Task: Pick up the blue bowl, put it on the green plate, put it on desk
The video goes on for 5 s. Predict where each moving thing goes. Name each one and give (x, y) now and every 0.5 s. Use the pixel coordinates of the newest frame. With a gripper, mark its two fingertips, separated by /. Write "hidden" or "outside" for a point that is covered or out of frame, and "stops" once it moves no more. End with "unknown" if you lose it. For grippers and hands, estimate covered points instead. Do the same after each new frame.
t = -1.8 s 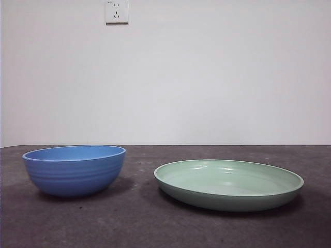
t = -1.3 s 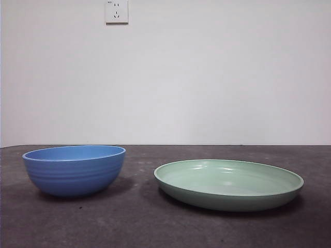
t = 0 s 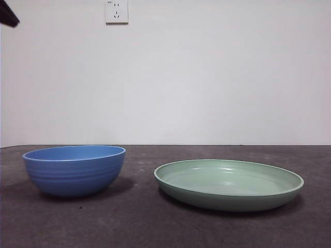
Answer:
blue bowl: (74, 171) (74, 171) (74, 171) (74, 171) (74, 171) (74, 171) (74, 169) (90, 142) (145, 108) (198, 134) (226, 164)
left gripper: (14, 26)/(19, 22) (22, 21)/(26, 17) (20, 23)/(31, 14) (0, 85)/(30, 64) (0, 160)/(49, 135) (17, 171)/(59, 152) (32, 172)/(52, 164) (55, 143)/(61, 140) (109, 106)/(114, 104) (160, 131)/(165, 129) (184, 160)/(199, 156)

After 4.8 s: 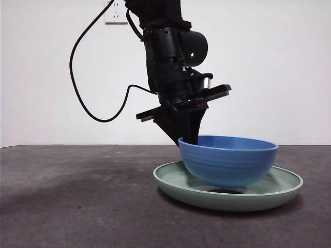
blue bowl: (228, 162) (223, 168) (223, 168) (223, 168) (223, 168) (223, 168) (223, 168) (223, 168) (223, 168) (216, 163) (183, 156)
green plate: (229, 185) (229, 185) (229, 185) (229, 185) (229, 185) (229, 185) (229, 185) (229, 185) (229, 185) (224, 181) (190, 175)
left gripper: (188, 157)/(193, 156) (176, 165)/(209, 156) (144, 107)/(192, 92) outside outside outside outside outside outside outside outside
right gripper: outside outside outside outside outside outside (317, 76)/(330, 91) (299, 133)/(330, 150) (283, 177)/(314, 189) (275, 177)/(283, 180) (242, 166)/(249, 168)

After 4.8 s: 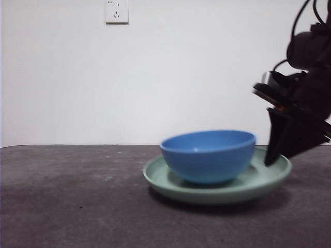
blue bowl: (208, 157) (152, 155) (142, 167) stops
green plate: (217, 176) (156, 174) (144, 184) stops
right gripper: (267, 165)/(274, 167) (212, 166)/(218, 168) (199, 173)/(212, 176) (210, 120)/(244, 136) outside outside outside outside outside outside outside

